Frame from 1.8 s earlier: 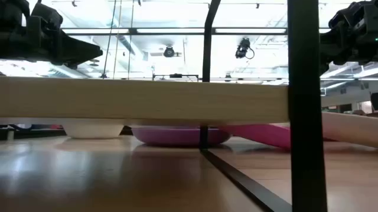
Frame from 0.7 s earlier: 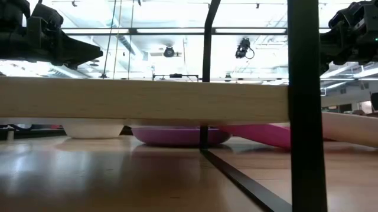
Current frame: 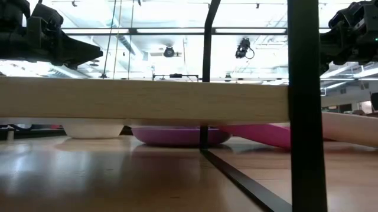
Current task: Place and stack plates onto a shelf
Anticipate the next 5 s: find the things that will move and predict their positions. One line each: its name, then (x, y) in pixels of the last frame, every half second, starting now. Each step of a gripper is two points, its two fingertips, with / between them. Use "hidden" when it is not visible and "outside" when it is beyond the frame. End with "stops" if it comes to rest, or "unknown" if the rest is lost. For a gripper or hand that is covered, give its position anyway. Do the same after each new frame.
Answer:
robot's right gripper: (295, 46)/(290, 52) (295, 45)/(290, 51) (292, 28)/(290, 36) (281, 33)/(282, 40) (269, 49)/(273, 54) (257, 69)/(263, 74) (257, 91)/(262, 94) (258, 100)/(264, 103) (259, 105)/(265, 107) (260, 114)/(267, 115) (263, 115)/(265, 116)

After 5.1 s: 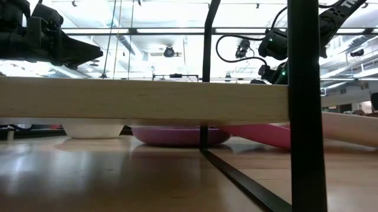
white plate with blue pattern: (276, 118) (276, 118) (273, 114) (261, 104) (245, 90) (234, 75) (226, 61) (223, 55) stops
robot's left gripper: (107, 53)/(104, 50) (107, 53)/(104, 50) (107, 53)/(104, 50) (107, 52)/(104, 48) (106, 36)/(103, 29) (113, 31)/(111, 24) (146, 18)/(146, 14) (182, 13)/(183, 12) (207, 17)/(210, 16) (205, 34)/(206, 34) (207, 31)/(207, 31)
robot's right gripper: (264, 115)/(265, 116) (264, 115)/(265, 115) (264, 104)/(264, 104) (257, 88)/(258, 88) (236, 65)/(236, 65) (233, 51)/(233, 51) (233, 36)/(233, 36) (234, 33)/(234, 33) (235, 33)/(235, 33) (239, 33)/(239, 33) (240, 32)/(239, 32)

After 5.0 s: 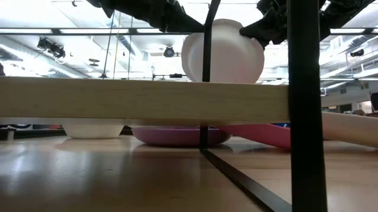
white plate with blue pattern: (223, 53) (222, 53) (220, 54) (219, 51) (220, 47) (214, 40) (184, 20) (154, 0) (112, 12) (130, 30) (136, 37)
robot's left gripper: (207, 31)/(207, 31) (207, 31)/(207, 31) (207, 30)/(207, 30) (207, 30)/(207, 30) (207, 30)/(207, 30) (204, 10)/(204, 10) outside outside outside outside outside
robot's right gripper: (240, 32)/(239, 32) (239, 32)/(239, 33) (237, 32)/(234, 36) (237, 28)/(232, 37) (251, 31)/(247, 40) (262, 34)/(258, 42) (260, 39)/(258, 46) stops

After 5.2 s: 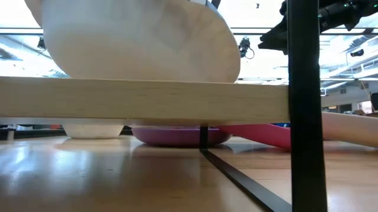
white plate with blue pattern: (131, 35) (115, 34) (106, 39) stops
robot's left gripper: outside outside outside outside (133, 4)/outside (142, 44)/(141, 42) (140, 53)/(141, 52) stops
robot's right gripper: (260, 39)/(258, 46) (260, 39)/(258, 46) (260, 39)/(258, 46) (259, 38)/(259, 47) (258, 38)/(258, 48) (251, 56)/(254, 62) (259, 98)/(265, 99) (265, 119)/(271, 118) (270, 132)/(276, 130) (275, 137)/(277, 136) (276, 131)/(276, 131)

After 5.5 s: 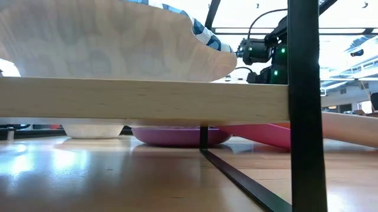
red-orange plate: (269, 118) (243, 106) (217, 93) hidden hidden hidden hidden hidden hidden hidden hidden
robot's left gripper: (140, 54)/(141, 52) (141, 53)/(142, 51) (152, 41)/(151, 37) (163, 15)/(160, 13) (163, 14)/(159, 12) (160, 25)/(154, 22) (154, 29)/(151, 26) (151, 27)/(150, 26) (153, 27)/(151, 26) (153, 28)/(151, 27) (153, 31)/(152, 30)
robot's right gripper: (268, 118)/(268, 118) (246, 102)/(246, 102) (219, 79)/(219, 79) (211, 64)/(211, 64) (208, 46)/(208, 46) (209, 44)/(208, 44) (209, 42)/(208, 42) (208, 42)/(206, 41) (204, 40)/(201, 39) (202, 37)/(198, 35) (202, 45)/(199, 42)

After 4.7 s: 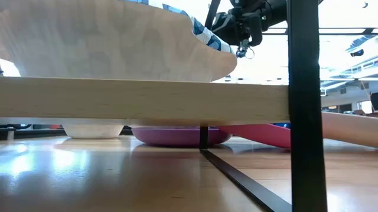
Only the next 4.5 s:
red-orange plate: hidden hidden hidden hidden hidden hidden (38, 56) (38, 60) (38, 64) (38, 68)
robot's left gripper: (153, 28)/(151, 27) (151, 34)/(150, 33) (135, 40)/(135, 39) (98, 21)/(97, 20) outside outside outside outside outside outside
robot's right gripper: (201, 40)/(198, 38) (202, 50)/(201, 47) (206, 58)/(205, 55) stops

